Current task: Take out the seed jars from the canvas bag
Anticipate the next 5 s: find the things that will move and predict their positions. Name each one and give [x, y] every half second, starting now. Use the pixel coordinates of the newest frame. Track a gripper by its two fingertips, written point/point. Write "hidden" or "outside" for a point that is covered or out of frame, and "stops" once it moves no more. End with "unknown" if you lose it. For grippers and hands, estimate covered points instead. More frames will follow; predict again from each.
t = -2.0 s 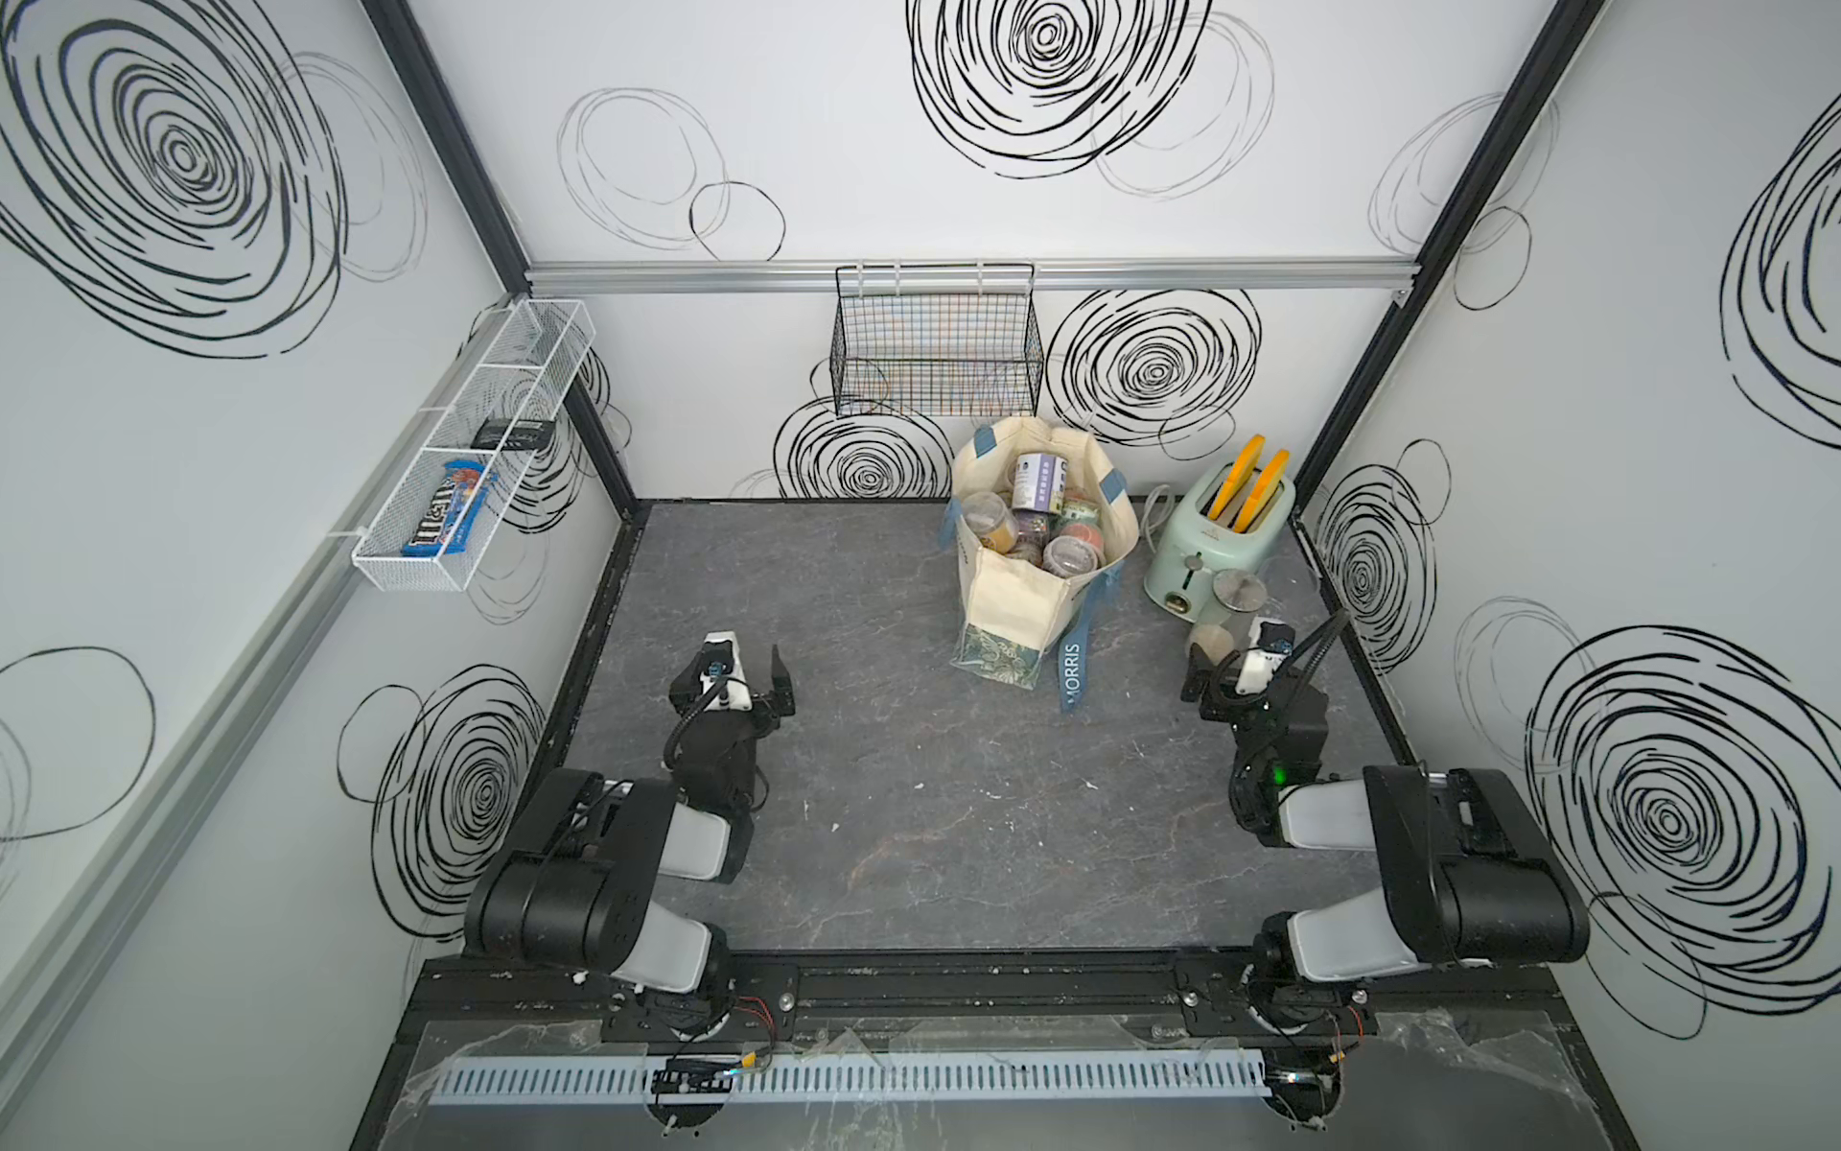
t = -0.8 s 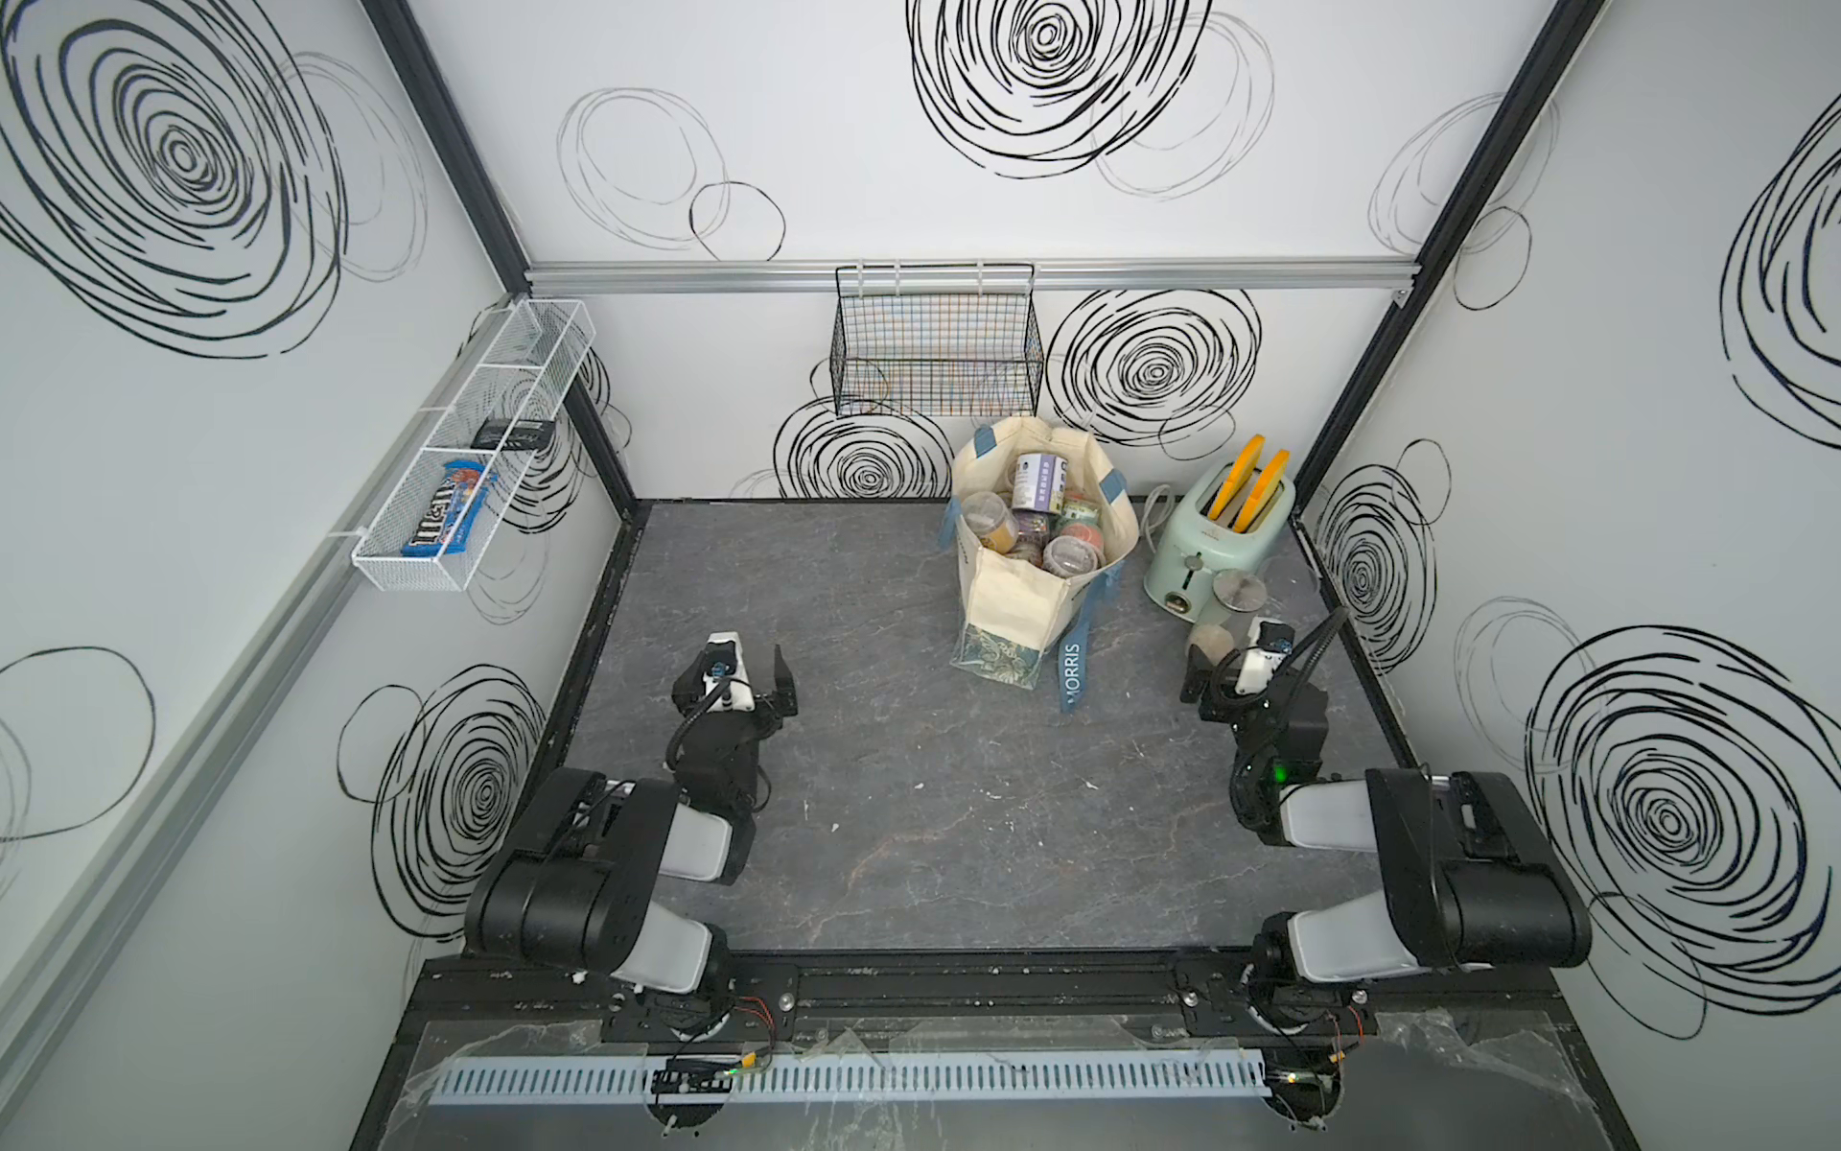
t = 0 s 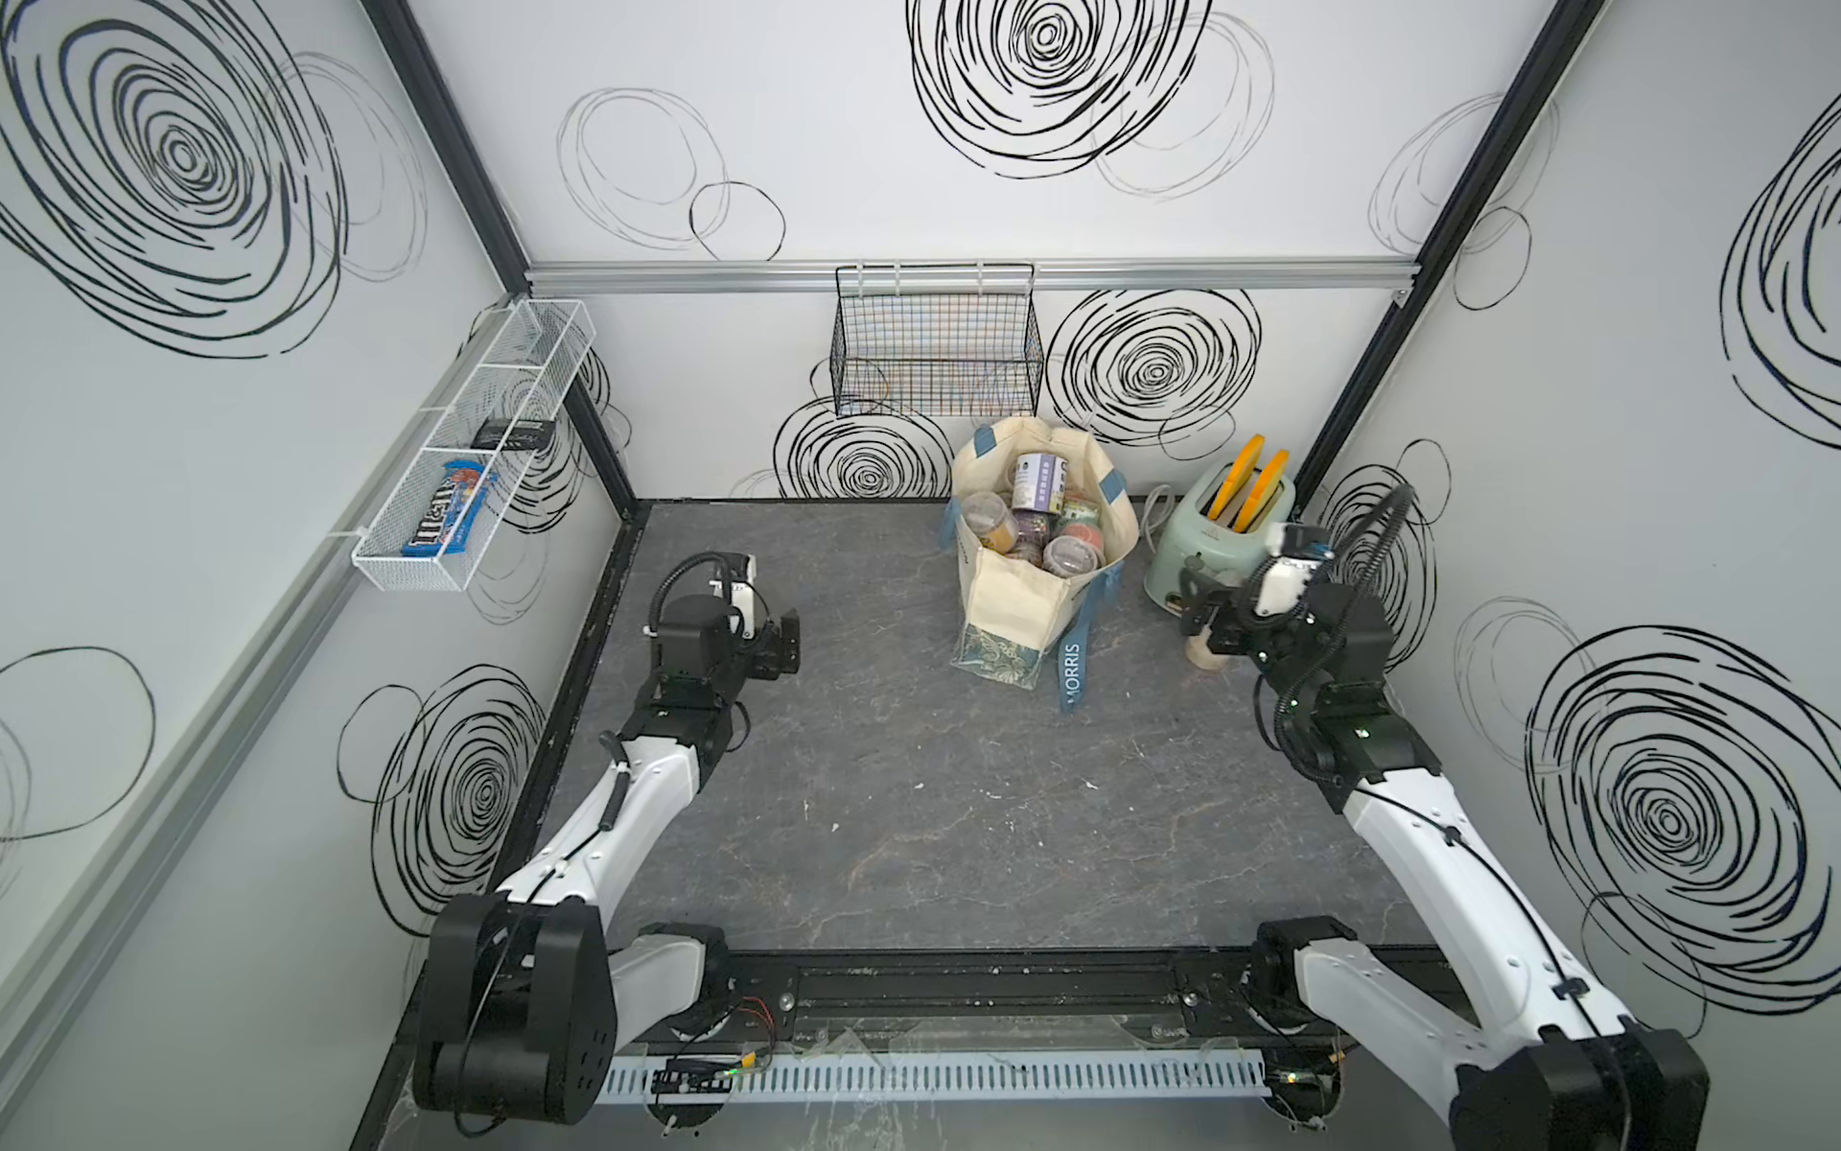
canvas bag with blue straps: [1033, 552] [1033, 552] [1030, 554] [1020, 567] [999, 596] [986, 610] stops
clear seed jar with yellow label: [990, 521] [990, 521] [988, 522] [975, 541] hidden hidden [944, 587] stops
clear seed jar with purple and white label: [1039, 486] [1039, 486] [1039, 488] [1049, 501] [1049, 540] [1033, 567] hidden hidden hidden hidden hidden
robot's left gripper: [725, 605]/[794, 612] [748, 655]/[809, 693] [764, 672]/[821, 714] [774, 674]/[830, 717] [766, 675]/[824, 712] [775, 671]/[831, 708] stops
robot's right gripper: [1178, 573]/[1250, 577] [1026, 588]/[1079, 554] [1018, 592]/[1050, 571] [984, 591]/[988, 588] [876, 639]/[880, 636] [856, 642]/[883, 626] [927, 581]/[976, 563] [921, 588]/[985, 567] [909, 581]/[973, 556] [919, 578]/[975, 559] [925, 580]/[974, 565]

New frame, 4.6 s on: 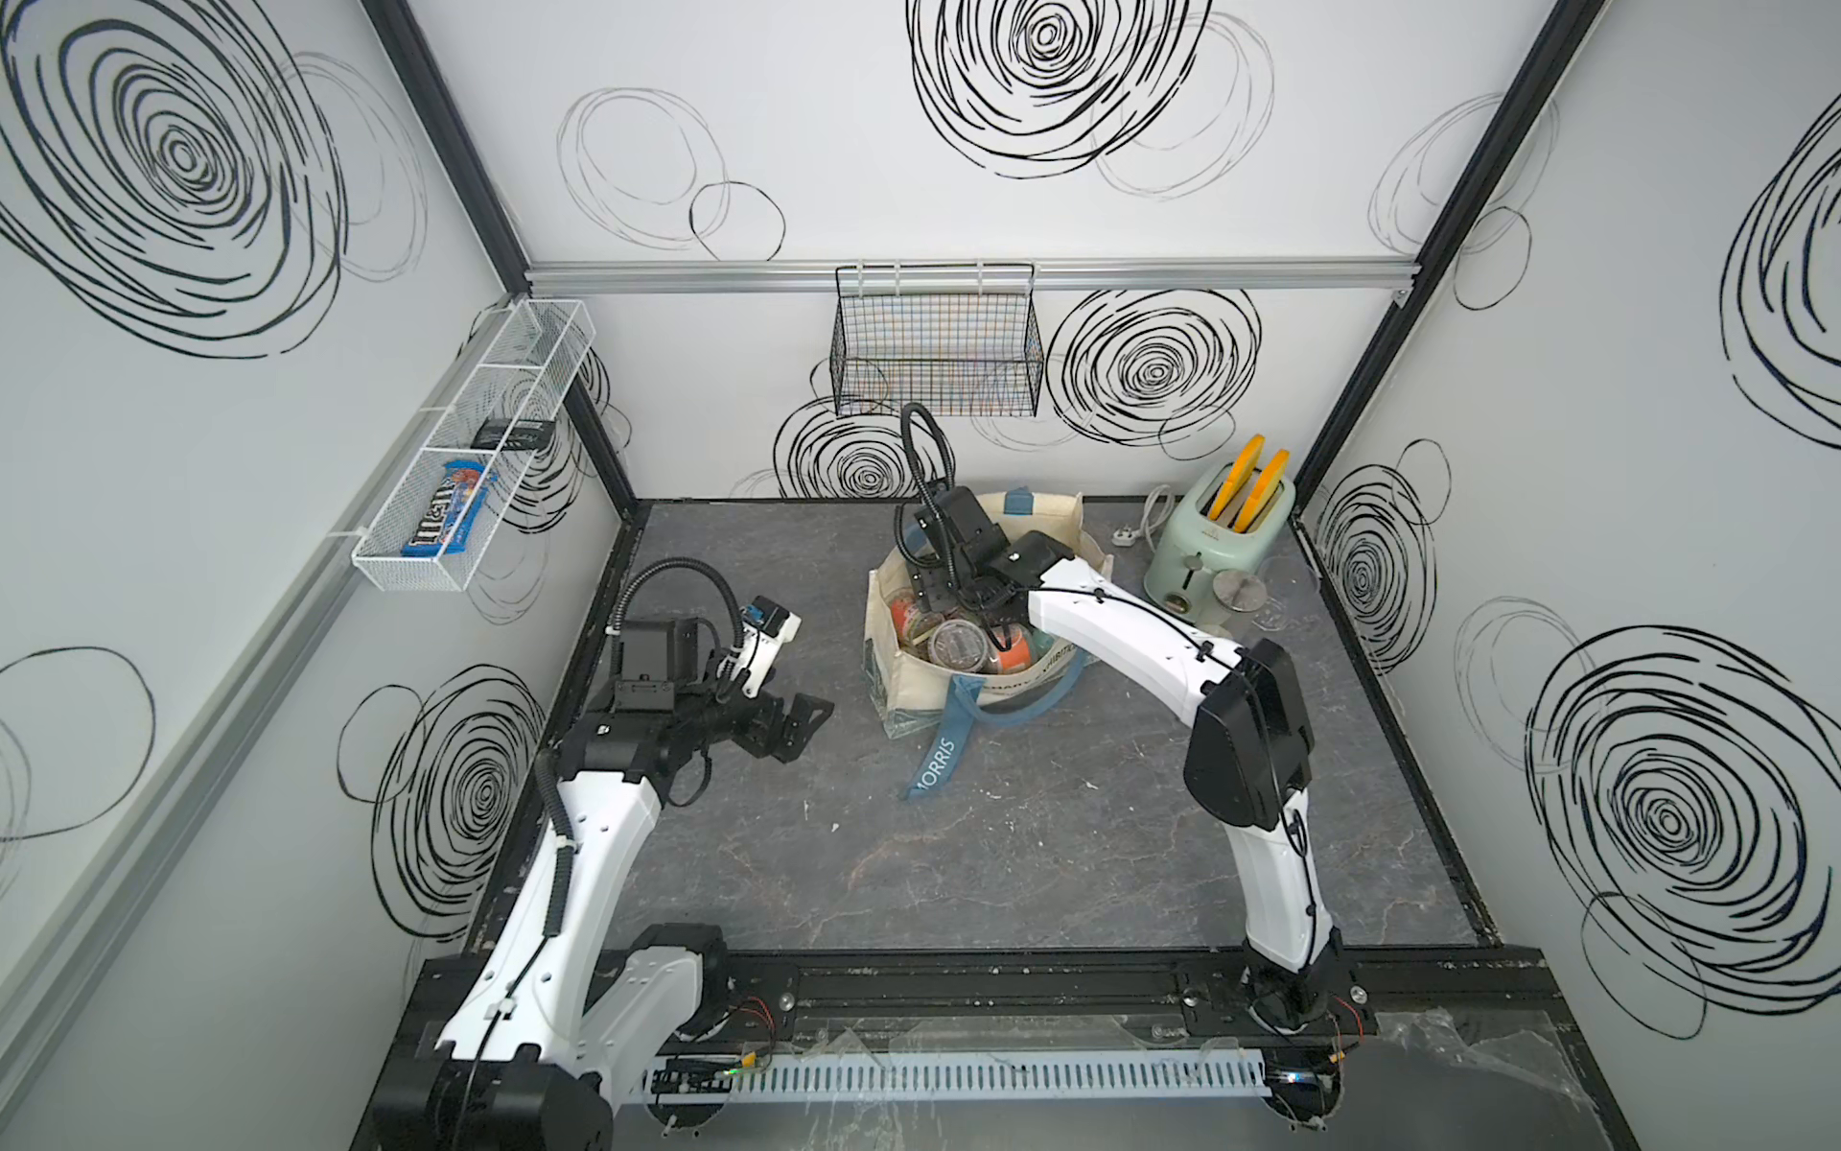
clear seed jar with yellow label: [944, 587] [944, 578] [952, 529] [936, 558] [895, 596] [869, 611] [852, 606] [846, 602] [843, 601] [840, 601] [828, 601]
robot's left gripper: [777, 671]/[832, 706] [781, 669]/[836, 705] [813, 614]/[860, 659] [828, 600]/[865, 638] [806, 601]/[843, 623] [819, 601]/[854, 633] [817, 603]/[859, 638] [830, 617]/[869, 644] stops
robot's right gripper: [920, 578]/[973, 562] [928, 579]/[977, 565] [928, 537]/[976, 530] [925, 544]/[946, 563] [893, 569]/[900, 608] [868, 593]/[875, 641] [849, 589]/[855, 640] stops

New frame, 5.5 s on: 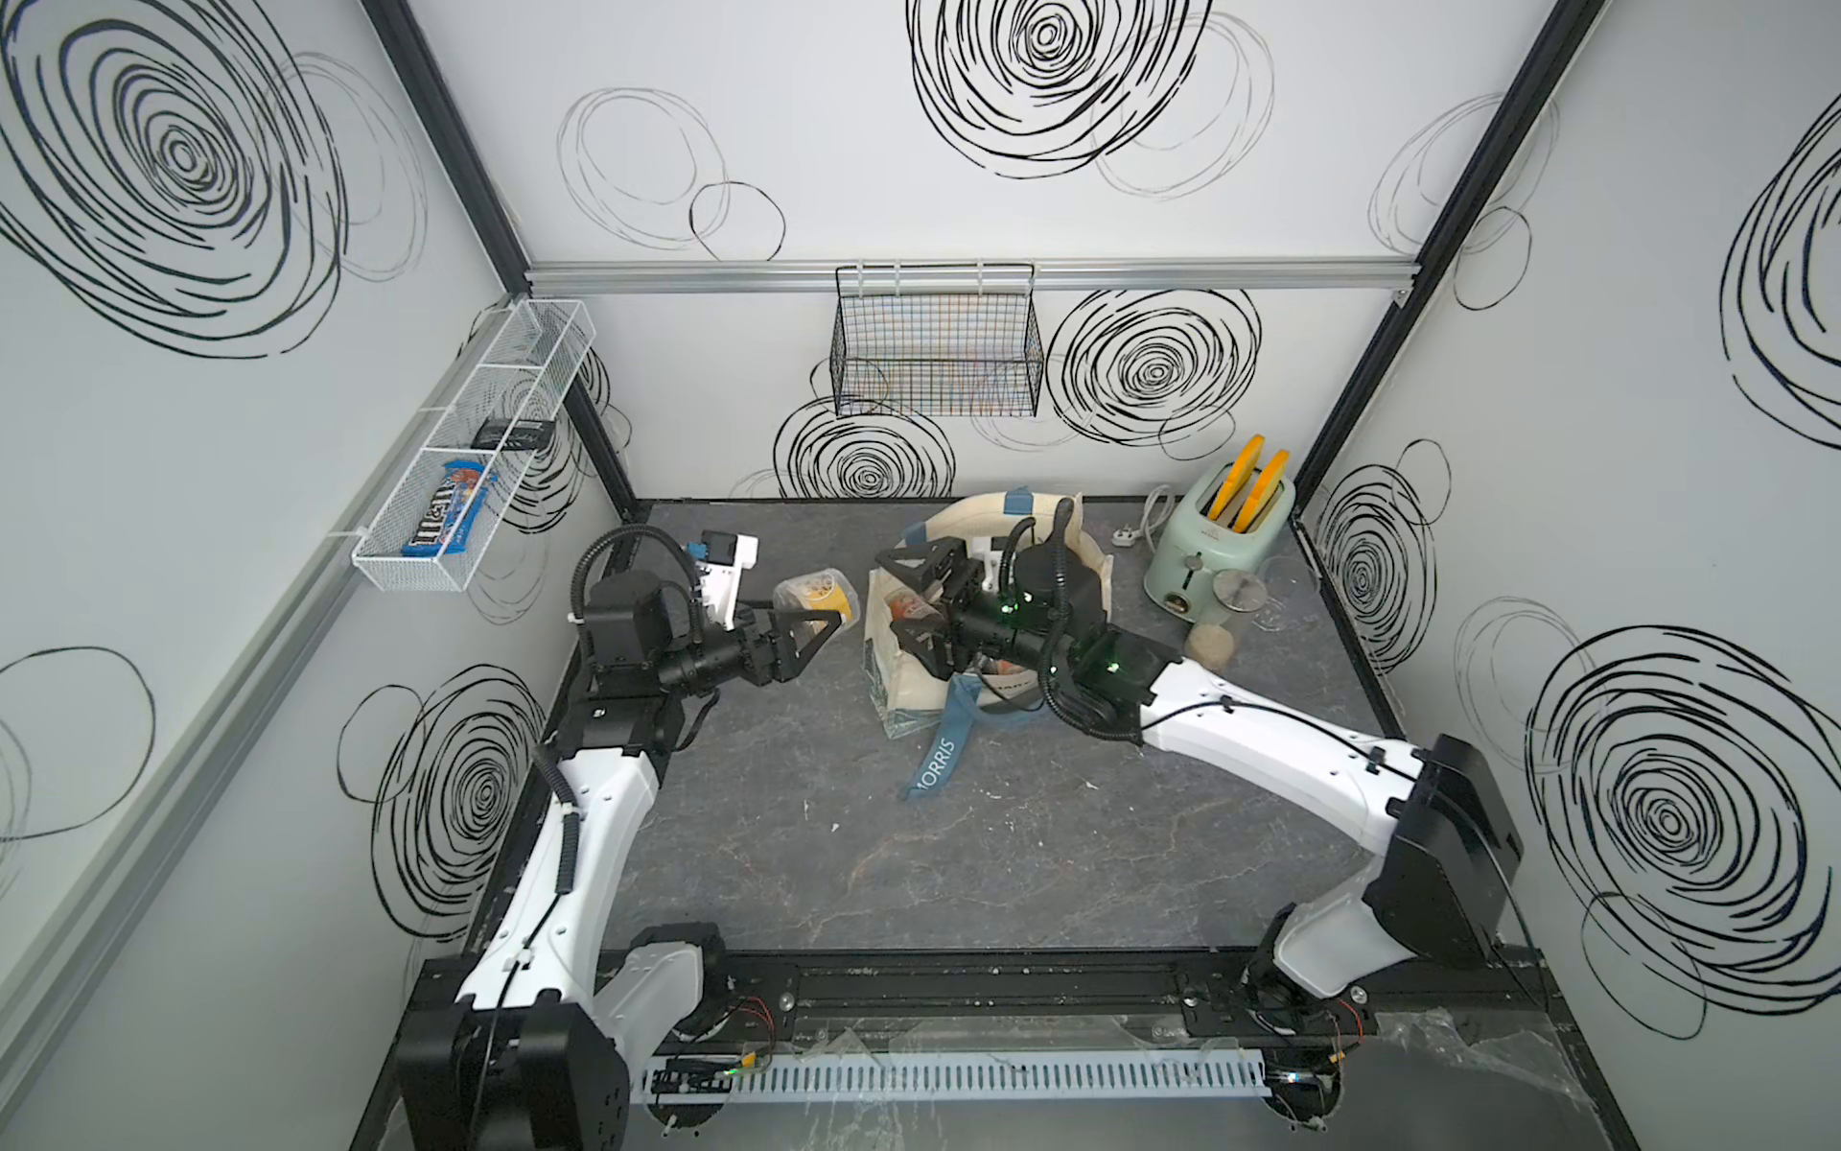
clear seed jar with yellow label: [817, 601] [773, 638] [742, 708] [742, 774] [759, 829] [770, 841] stops
robot's left gripper: [806, 610]/[838, 624] [751, 644]/[792, 653] [718, 700]/[768, 721] [719, 757]/[760, 797] [757, 785]/[779, 843] [782, 816]/[794, 887] [798, 777]/[811, 852] [813, 722]/[835, 798] [803, 691]/[842, 752] [784, 679]/[832, 727] [786, 676]/[834, 723]
robot's right gripper: [881, 555]/[894, 621] [999, 509]/[1037, 543] [1137, 541]/[1190, 570] [1159, 533]/[1209, 564] [1159, 532]/[1207, 565] [1151, 536]/[1200, 568] [1129, 527]/[1182, 553] [1008, 558]/[1078, 541] [996, 574]/[1060, 538] [998, 595]/[1056, 551] [1013, 593]/[1070, 549]

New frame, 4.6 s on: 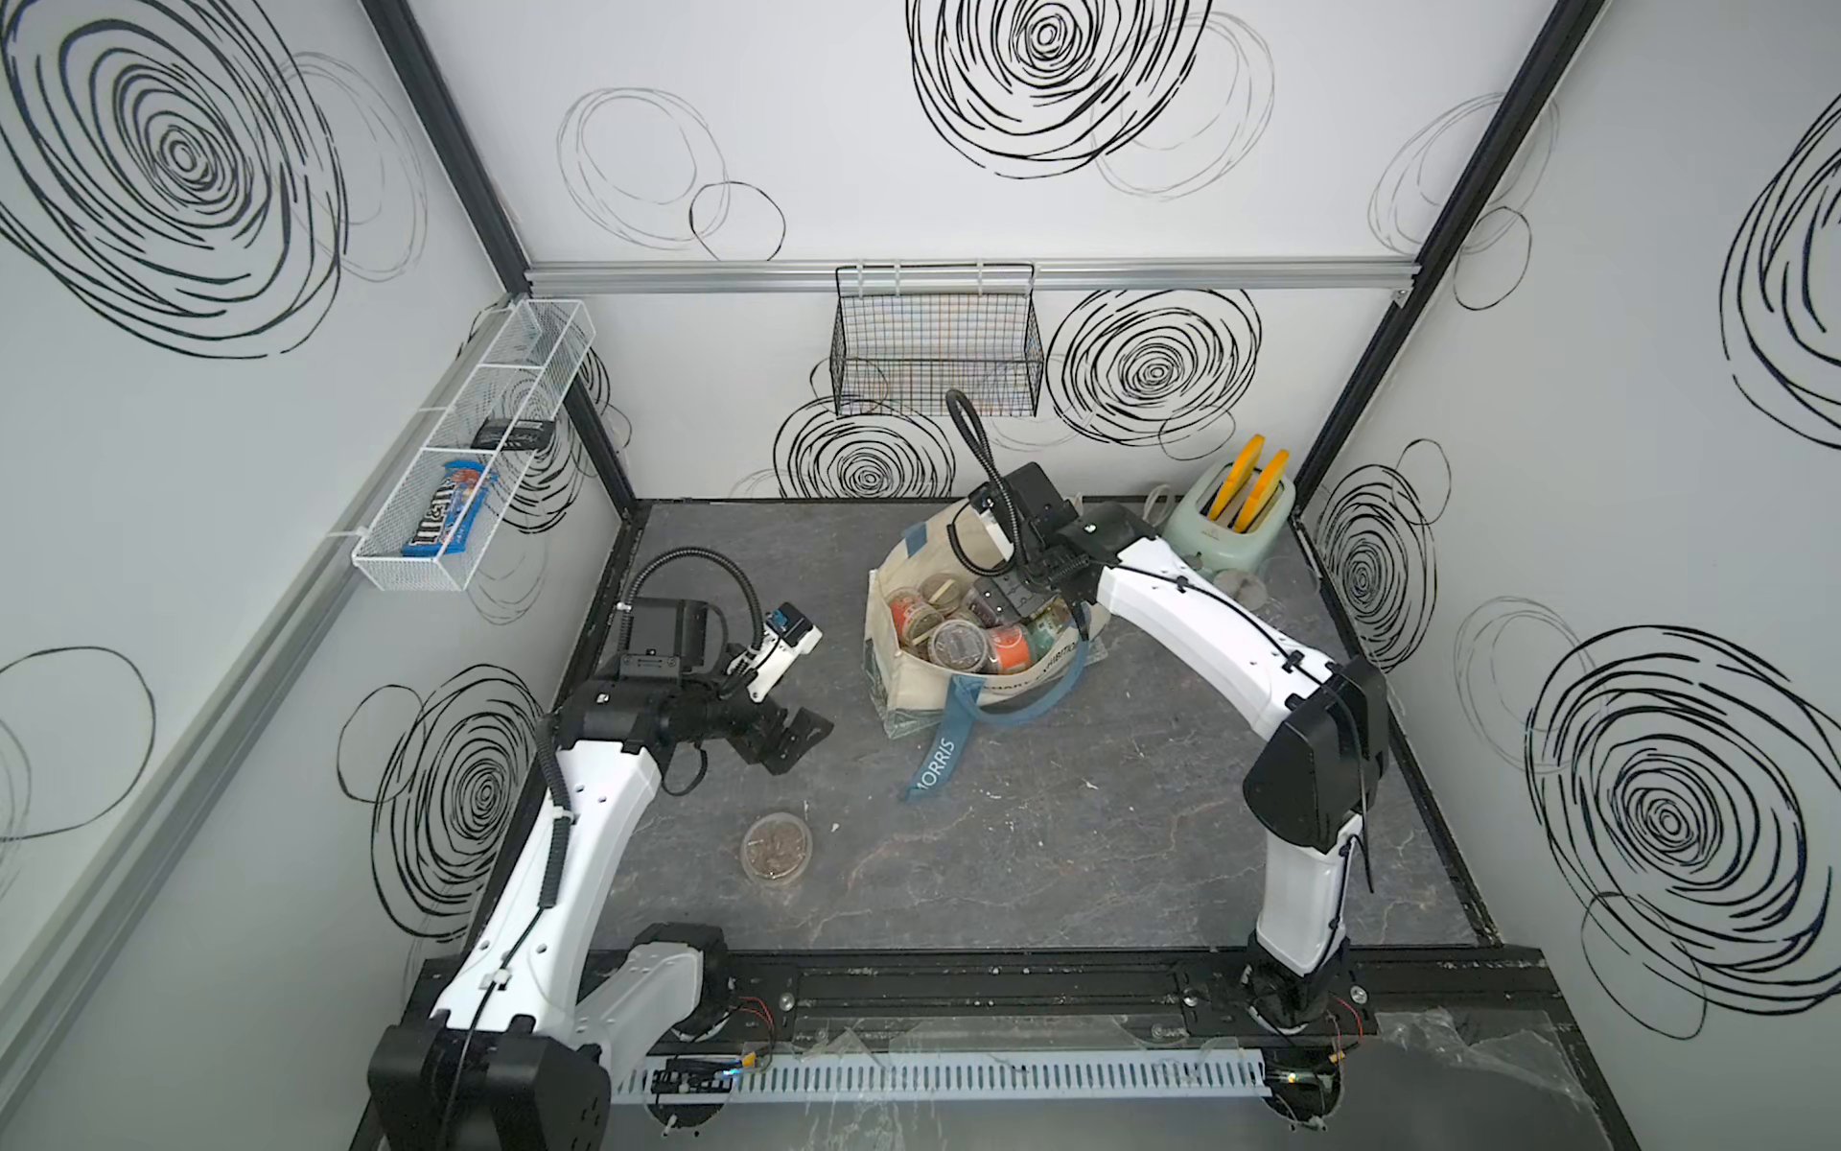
robot's left gripper: [785, 677]/[832, 725] [786, 676]/[834, 723] [792, 676]/[838, 723] [793, 675]/[839, 723] [793, 675]/[840, 722] [799, 640]/[845, 694] stops
robot's right gripper: [1001, 595]/[1058, 550] [1013, 592]/[1070, 548] [1013, 592]/[1071, 551] [1010, 615]/[1069, 577] [1010, 610]/[1070, 576] [998, 566]/[1067, 547] [982, 599]/[1051, 577] [993, 592]/[1061, 566] [1007, 594]/[1074, 567] stops

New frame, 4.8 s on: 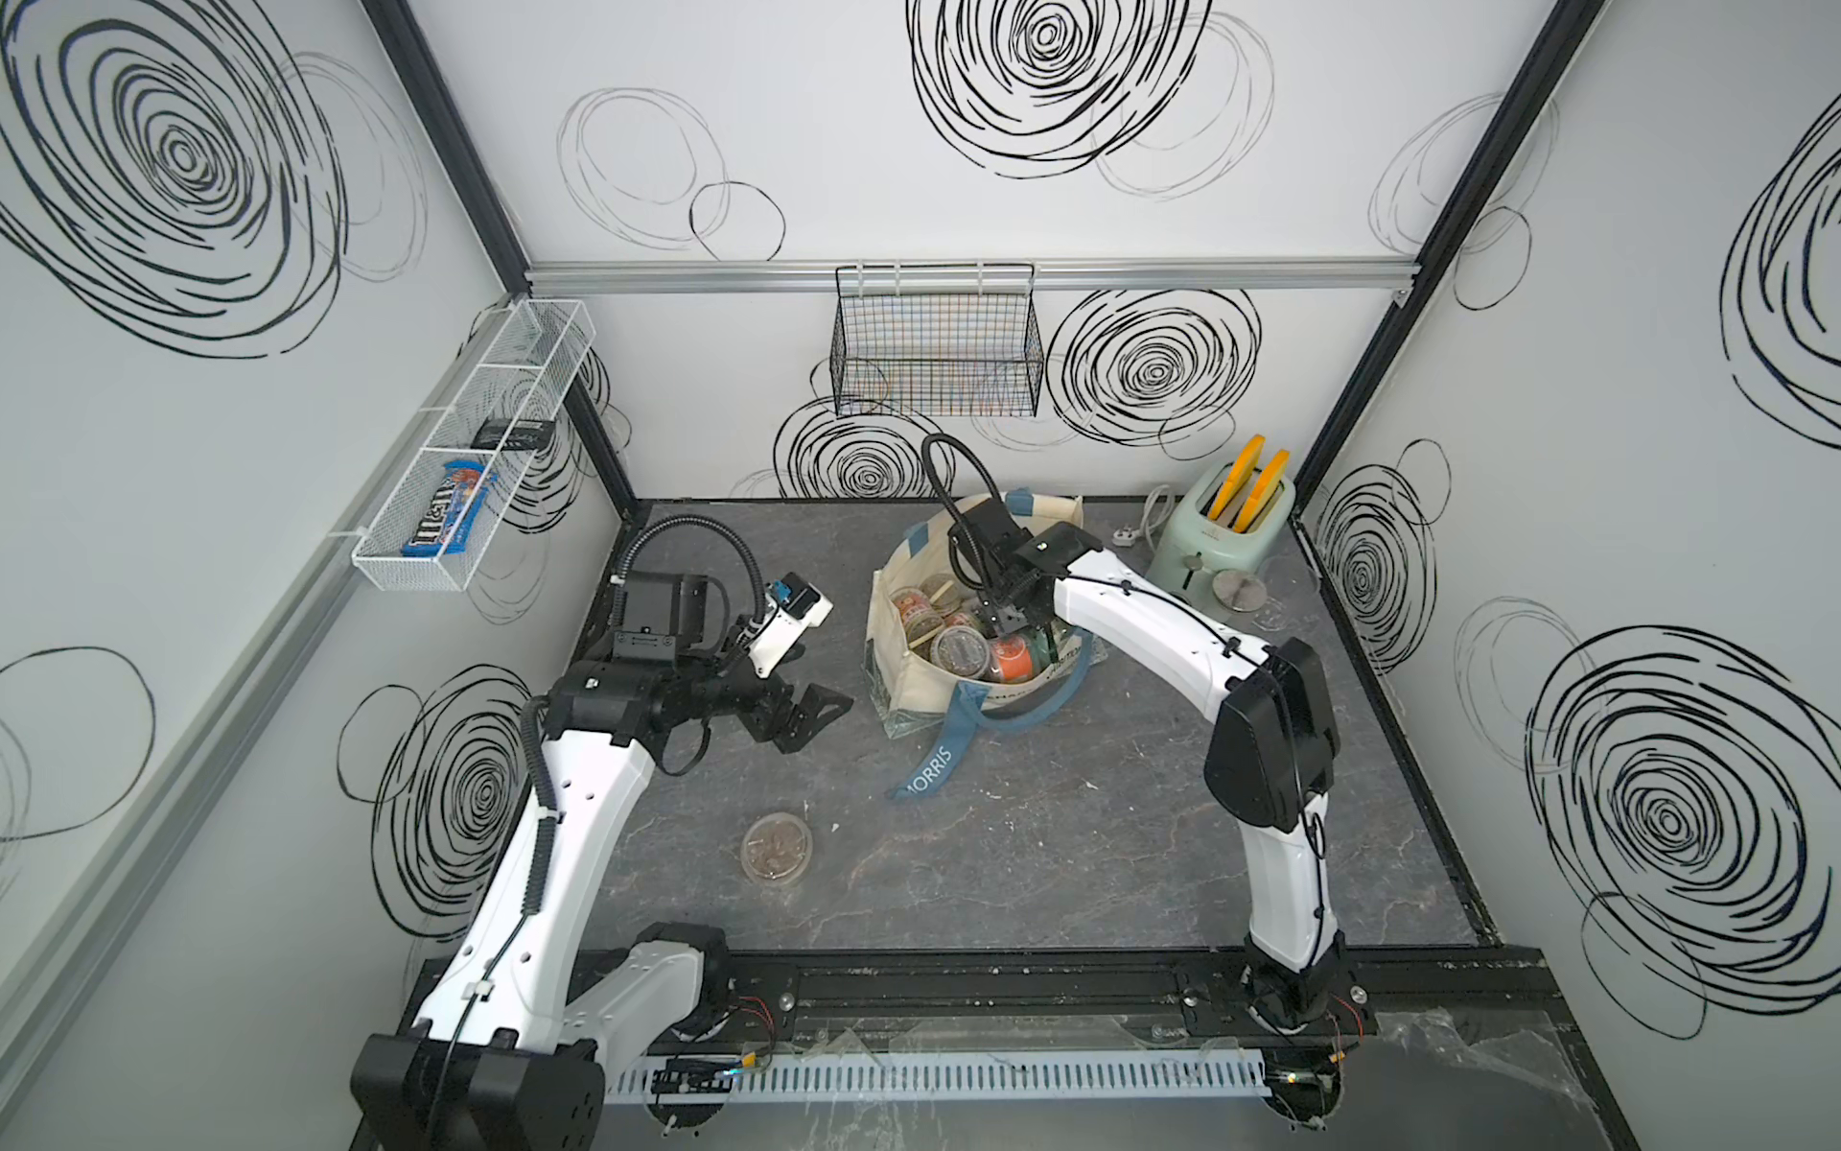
clear seed jar with purple and white label: hidden [1047, 555] [1013, 617] [958, 719] [944, 804] [927, 806] [896, 794] [862, 783] [833, 775] [829, 783] [825, 790]
robot's left gripper: [808, 651]/[852, 704] [809, 650]/[854, 702] [837, 625]/[878, 685] [838, 638]/[877, 698] [836, 667]/[874, 727] [817, 662]/[861, 715] [799, 665]/[847, 704] [782, 659]/[836, 687] [782, 673]/[834, 700] [784, 692]/[833, 723] [785, 706]/[832, 741]
robot's right gripper: [1015, 605]/[1072, 578] [1013, 583]/[1075, 563] [1023, 560]/[1077, 550] [940, 731]/[966, 703] [942, 850]/[972, 789] [932, 850]/[951, 774] [896, 825]/[905, 761] [858, 806]/[866, 747] [842, 808]/[850, 745] [845, 818]/[850, 749] [848, 835]/[849, 762]

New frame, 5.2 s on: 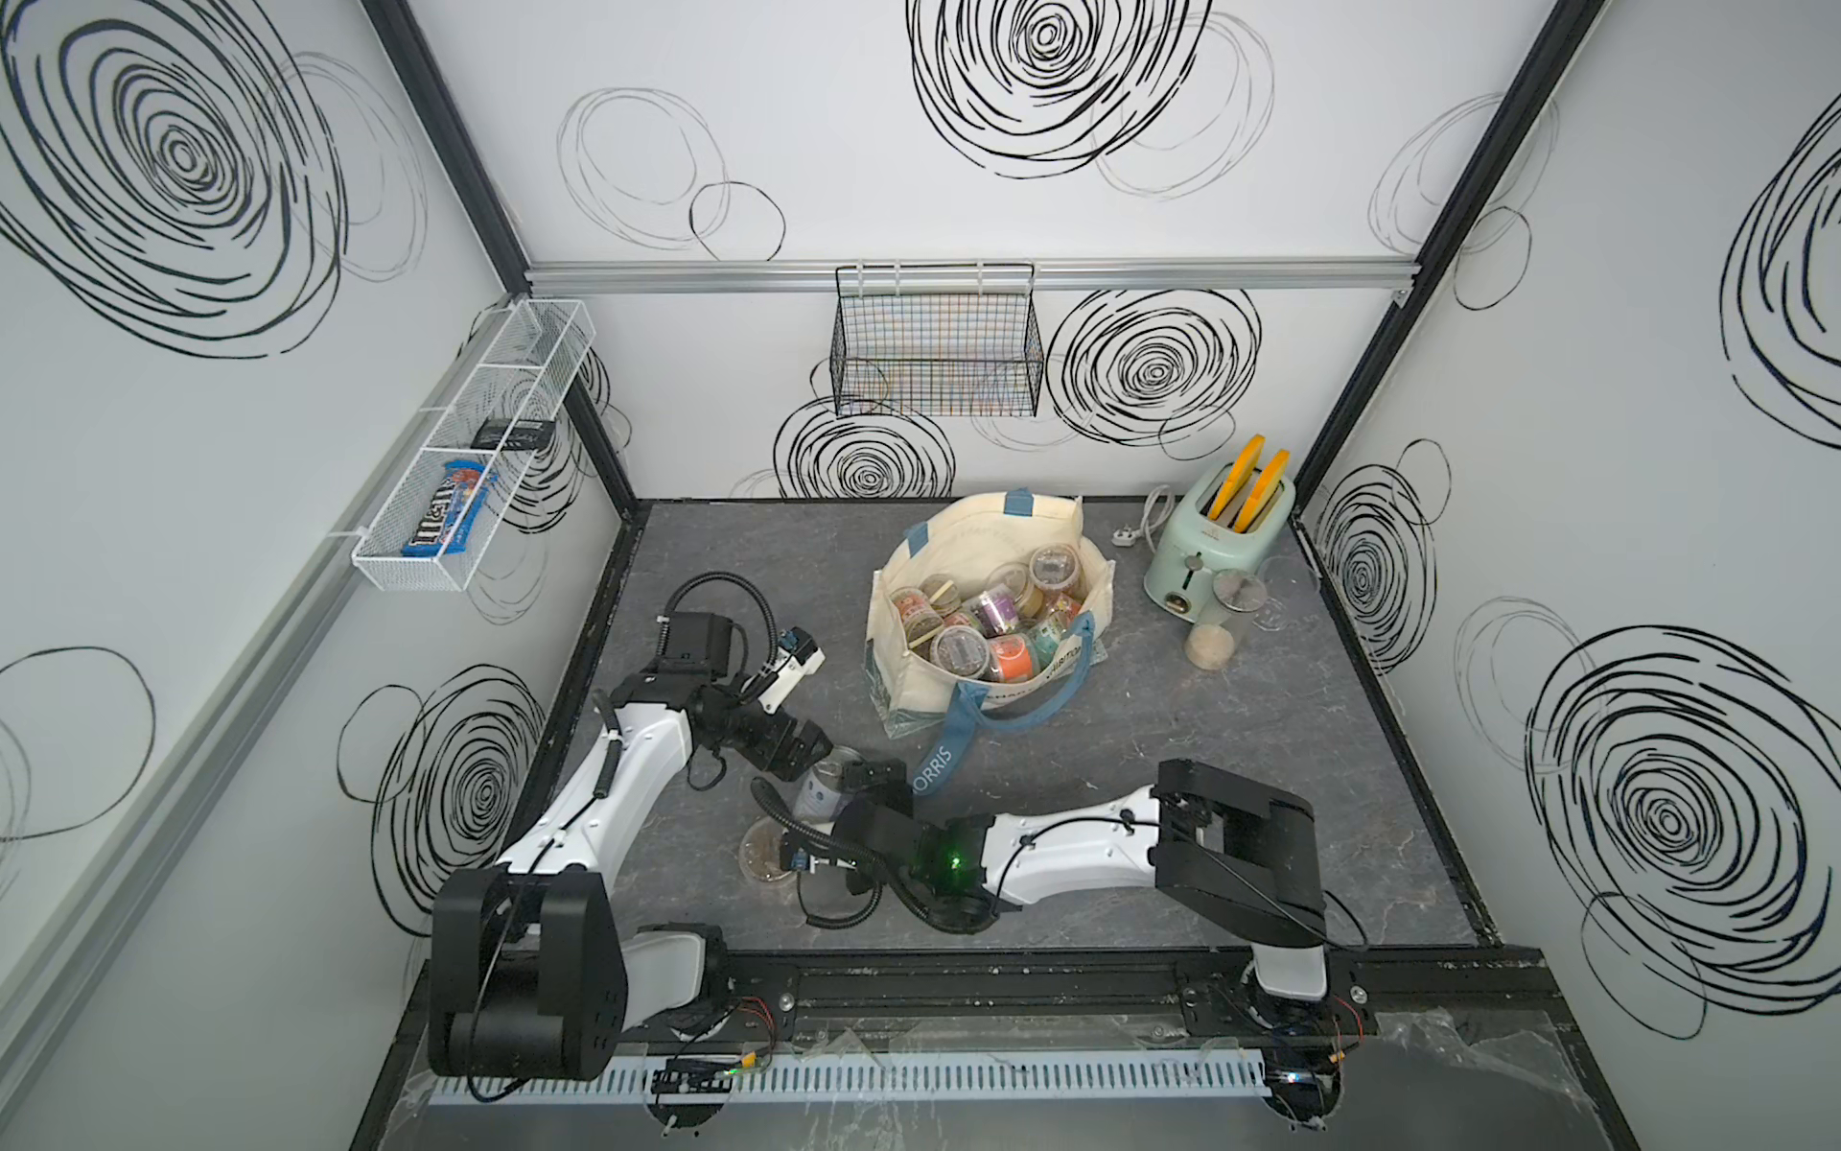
robot's left gripper: [783, 707]/[830, 743] [779, 712]/[824, 748] [784, 639]/[830, 679] [808, 649]/[852, 689] [811, 654]/[855, 690] [805, 657]/[852, 695] [805, 659]/[851, 697] [805, 661]/[851, 698] [806, 664]/[852, 700] [821, 658]/[862, 698] [822, 658]/[863, 698]
robot's right gripper: [851, 840]/[850, 766] [854, 834]/[856, 756] [874, 762]/[913, 680] [949, 586]/[1011, 553] [942, 628]/[1002, 615] [915, 645]/[982, 630] [924, 661]/[995, 650] [929, 676]/[997, 679] [926, 674]/[993, 683] [930, 630]/[998, 634] [917, 621]/[975, 611]

